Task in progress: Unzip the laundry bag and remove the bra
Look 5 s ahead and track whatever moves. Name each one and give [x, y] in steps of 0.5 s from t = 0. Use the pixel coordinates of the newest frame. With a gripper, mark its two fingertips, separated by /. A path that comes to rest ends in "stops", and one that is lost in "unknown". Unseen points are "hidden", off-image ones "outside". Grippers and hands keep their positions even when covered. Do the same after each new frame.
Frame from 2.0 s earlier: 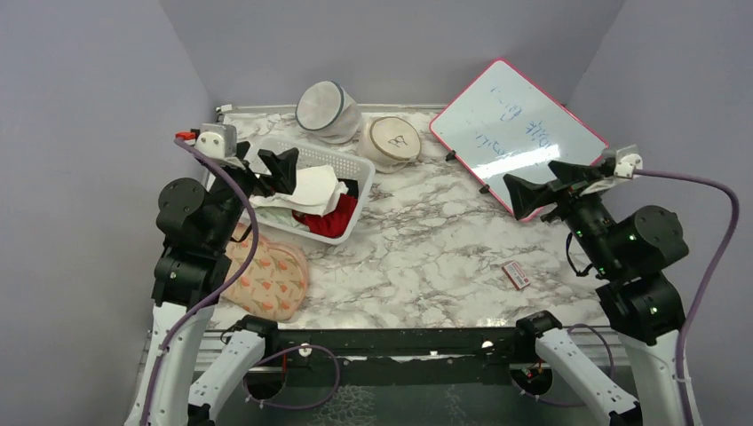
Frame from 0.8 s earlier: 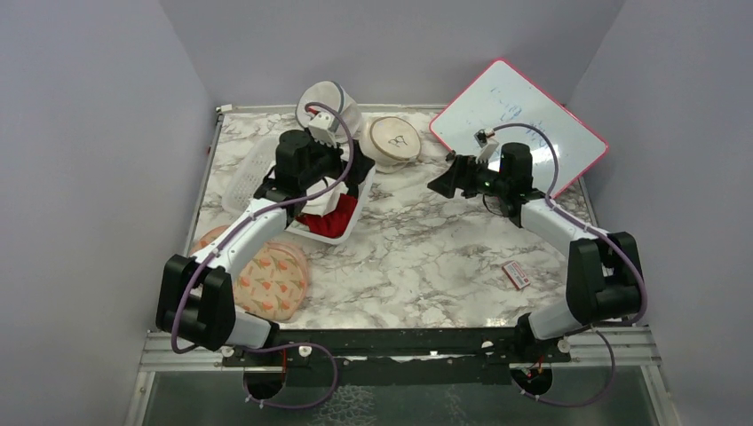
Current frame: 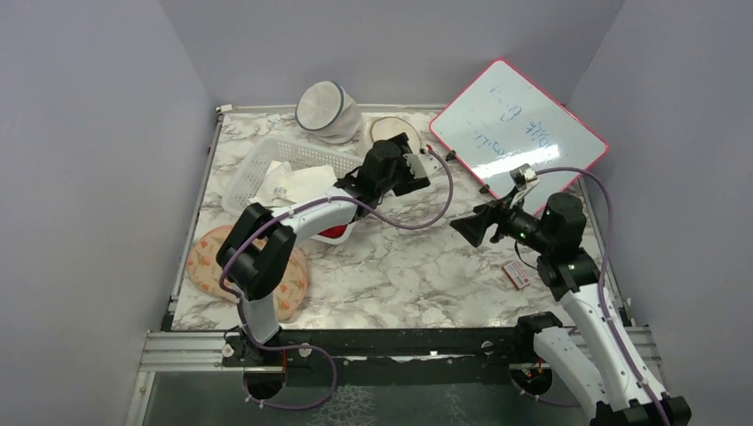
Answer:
beige round mesh laundry bag: [389, 144] [388, 144] [400, 164] [420, 195] [419, 215] [418, 228] [421, 233] stops
robot's left gripper: [397, 144]/[411, 172] [415, 139]/[418, 163] [403, 153]/[403, 155] [418, 161]/[419, 164] [409, 201]/[411, 203] [423, 205]/[425, 207] [425, 207]/[426, 210] stops
robot's right gripper: [453, 221]/[474, 208] [465, 225]/[488, 212] [466, 224]/[489, 214] [482, 213]/[510, 206] [468, 208]/[486, 204] [445, 207]/[453, 202] [437, 194]/[440, 191] [435, 202]/[437, 198] stops

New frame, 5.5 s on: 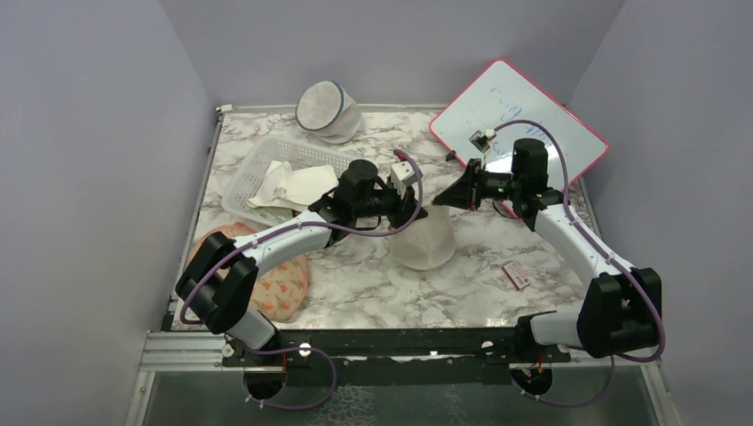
robot's right gripper: [435, 199]/[435, 199] [440, 199]/[441, 199] [445, 204]/[455, 198] [442, 204]/[445, 197] [441, 217]/[443, 213] [443, 208]/[443, 207] stops

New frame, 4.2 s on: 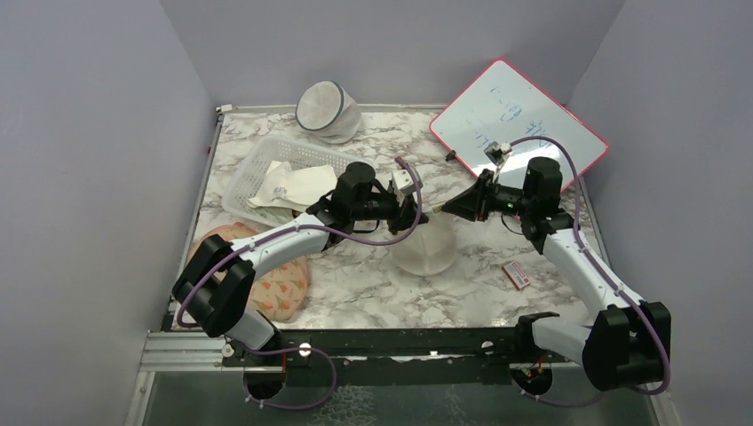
beige round mesh laundry bag: [422, 241] [422, 241] [422, 242] [421, 243] [428, 249] [432, 252] [435, 246] [430, 245] [425, 248] [426, 245] [428, 243]
robot's left gripper: [428, 217]/[430, 219] [429, 217]/[430, 220] [428, 217]/[429, 220] [423, 218]/[424, 221] [430, 218]/[434, 239] [436, 218]/[441, 250] [432, 213]/[441, 240] [437, 222]/[440, 231] [428, 220]/[429, 223] [427, 216]/[430, 225] [434, 216]/[439, 235]
robot's right gripper: [443, 207]/[445, 205] [442, 210]/[443, 208] [444, 208]/[445, 207] [458, 216]/[458, 215] [454, 222]/[454, 222] [449, 219]/[449, 219] [448, 215]/[449, 214] [443, 217]/[444, 216] [450, 213]/[451, 213] [461, 214]/[462, 214] [453, 212]/[453, 212]

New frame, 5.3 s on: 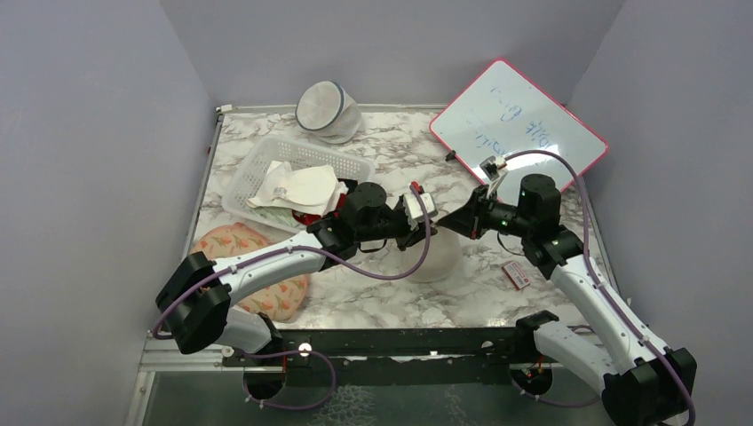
beige round mesh laundry bag: [428, 247] [427, 247] [427, 245] [433, 240] [430, 242] [430, 241] [436, 238] [449, 235] [443, 236] [435, 237] [433, 239]
robot's left gripper: [436, 225]/[438, 231] [434, 223]/[435, 226] [432, 221]/[433, 225] [431, 213]/[438, 230] [434, 221]/[435, 224] [426, 211]/[427, 214] [426, 207]/[428, 212] [424, 214]/[431, 233] [427, 226]/[428, 229] [417, 206]/[418, 209] [400, 193]/[402, 196]
robot's right gripper: [440, 220]/[441, 219] [441, 217]/[442, 217] [463, 215]/[464, 215] [442, 220]/[442, 220] [439, 218]/[440, 218] [463, 205]/[464, 205] [456, 211]/[457, 211] [447, 217]/[447, 216] [439, 219]/[440, 219] [447, 213]/[447, 213] [459, 205]/[460, 205]

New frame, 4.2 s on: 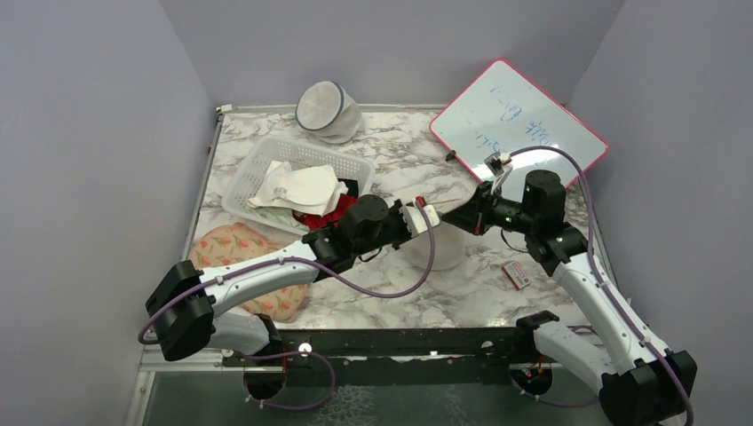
beige round mesh laundry bag: [435, 237] [434, 238] [433, 240] [432, 241] [427, 238] [422, 235] [425, 233] [434, 237] [435, 242] [439, 245] [444, 251]
grey bra: hidden hidden hidden [428, 238] [424, 241] [419, 245] [424, 246] [437, 245] hidden hidden [438, 262]
robot's left gripper: [423, 217]/[425, 220] [406, 199]/[408, 202] [401, 196]/[403, 198] [400, 195]/[402, 198] [399, 191]/[401, 194] [398, 191]/[401, 194] [395, 186]/[411, 208] [418, 206]/[429, 238] [431, 220]/[438, 249] [431, 218]/[438, 252] [438, 237]/[441, 249]
robot's right gripper: [443, 217]/[444, 216] [453, 208]/[454, 208] [455, 210]/[455, 210] [451, 216]/[453, 216] [444, 214]/[459, 204] [408, 211]/[425, 191] [434, 198]/[435, 198] [451, 205]/[466, 208] [433, 247]/[459, 251] [426, 272]/[446, 283] [435, 281]/[443, 285]

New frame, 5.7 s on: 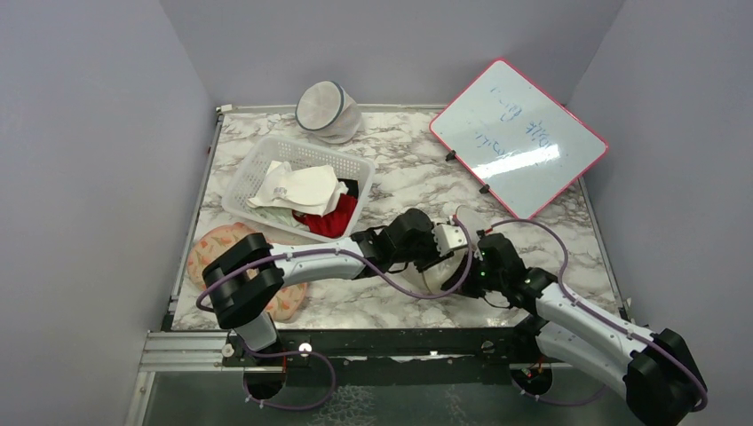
beige round mesh laundry bag: [451, 257] [449, 257] [445, 256] [438, 255] [438, 249] [440, 246] [440, 246] [442, 248] [441, 249] [437, 249] [433, 249]
grey bra: [442, 268] hidden hidden [439, 258] [438, 255] hidden hidden [446, 255] [454, 239] [450, 219] [447, 193]
robot's left gripper: [443, 249]/[446, 257] [445, 249]/[450, 260] [450, 255]/[452, 261] [445, 234]/[446, 237] [449, 232]/[452, 239] [440, 241]/[447, 252] [437, 237]/[448, 250] [441, 246]/[443, 248] [443, 238]/[444, 241] [442, 227]/[444, 230] [452, 165]/[455, 167]
robot's right gripper: [443, 286]/[444, 287] [442, 286]/[443, 286] [442, 285]/[443, 286] [443, 280]/[444, 280] [444, 267]/[445, 268] [445, 269]/[446, 270] [445, 270]/[446, 270] [446, 273]/[447, 273] [450, 270]/[451, 270] [447, 271]/[449, 271] [451, 258]/[453, 258]

